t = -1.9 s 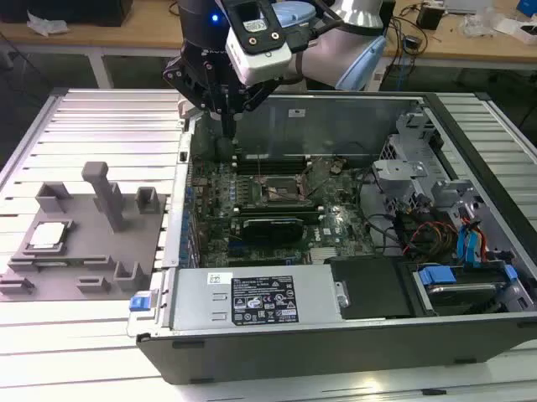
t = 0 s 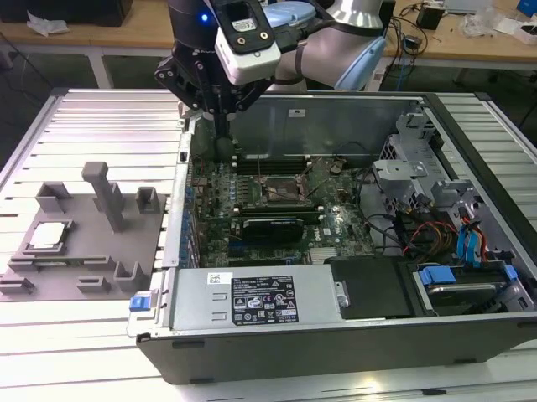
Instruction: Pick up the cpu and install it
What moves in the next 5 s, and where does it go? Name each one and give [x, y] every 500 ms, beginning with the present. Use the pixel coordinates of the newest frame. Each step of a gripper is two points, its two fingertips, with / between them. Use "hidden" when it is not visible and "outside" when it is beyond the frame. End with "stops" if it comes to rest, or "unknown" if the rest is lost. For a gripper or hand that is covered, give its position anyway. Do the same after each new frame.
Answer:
gripper: [225, 137]/[224, 137] [221, 137]/[220, 137] [218, 137]/[218, 137] [215, 137]/[214, 137] [210, 137]/[210, 137] [206, 137]/[205, 137] [199, 137]/[199, 137] [194, 137]/[193, 137] [187, 137]/[186, 137] [180, 137]/[180, 137] [172, 137]/[171, 137]

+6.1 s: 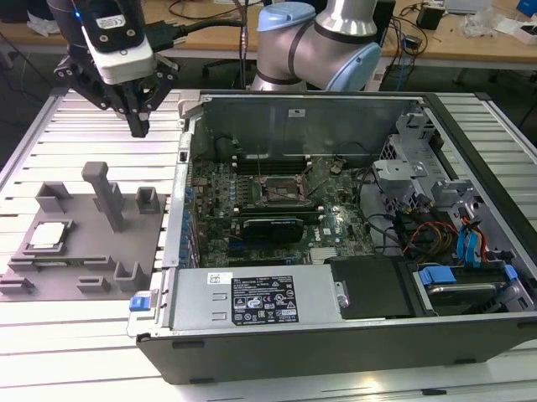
gripper: [148, 138]/[148, 138] [136, 138]/[136, 138] [125, 138]/[125, 138] [113, 138]/[112, 138] [101, 138]/[101, 138] [90, 138]/[89, 138] [80, 139]/[79, 139] [74, 139]/[73, 139] [67, 139]/[66, 139] [57, 142]/[57, 142] [50, 146]/[50, 146]

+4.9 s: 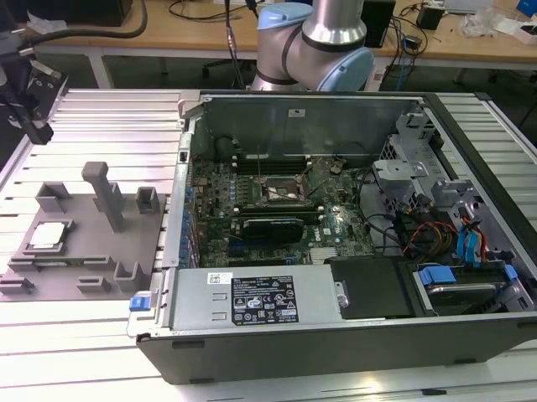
gripper: [51, 145]/[51, 145] [46, 148]/[46, 148] [44, 153]/[44, 153] [46, 161]/[45, 161] [46, 167]/[45, 167] [46, 175]/[46, 175] [47, 181]/[47, 181] [47, 181]/[47, 181] [47, 181]/[47, 181] [46, 182]/[45, 182] [42, 182]/[42, 182]

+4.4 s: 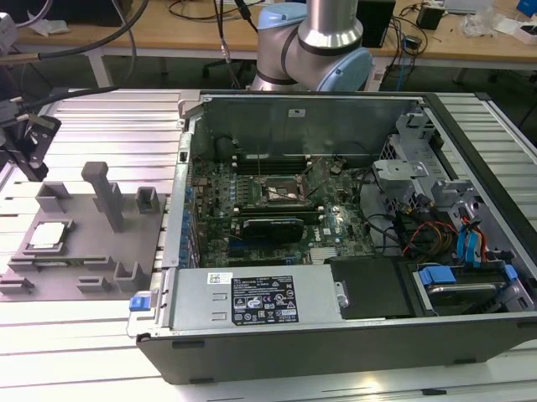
gripper: [46, 182]/[46, 182] [43, 182]/[43, 182] [40, 182]/[39, 182] [38, 182]/[37, 182] [36, 182]/[36, 182] [33, 183]/[33, 183] [31, 183]/[31, 183] [27, 184]/[27, 184] [23, 185]/[22, 185] [20, 192]/[19, 192] [22, 200]/[22, 200]

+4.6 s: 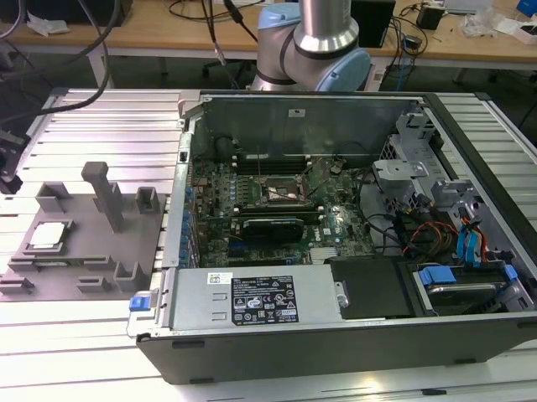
gripper: [20, 194]/[20, 194] [23, 201]/[22, 201] [27, 209]/[27, 209] [31, 213]/[30, 213] [33, 216]/[32, 216] [34, 217]/[34, 217] [39, 221]/[38, 221] [43, 226]/[42, 226] [45, 231]/[45, 231] stops

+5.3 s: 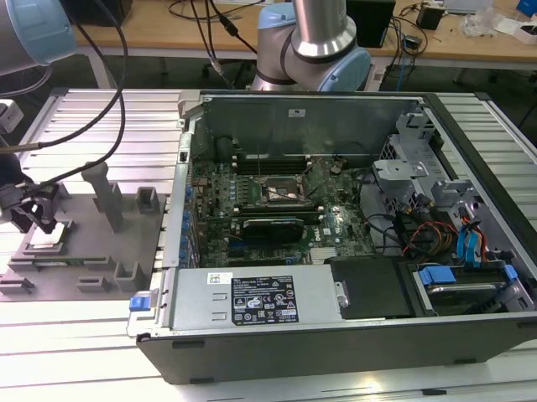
gripper: [53, 232]/[38, 232] [58, 232]/[33, 231] [58, 232]/[33, 231] [58, 232]/[33, 232] [58, 232]/[33, 232] [58, 232]/[33, 232] [59, 234]/[35, 233] [61, 236]/[37, 236] [61, 236]/[37, 236] [66, 236]/[31, 235] [68, 236]/[32, 235]

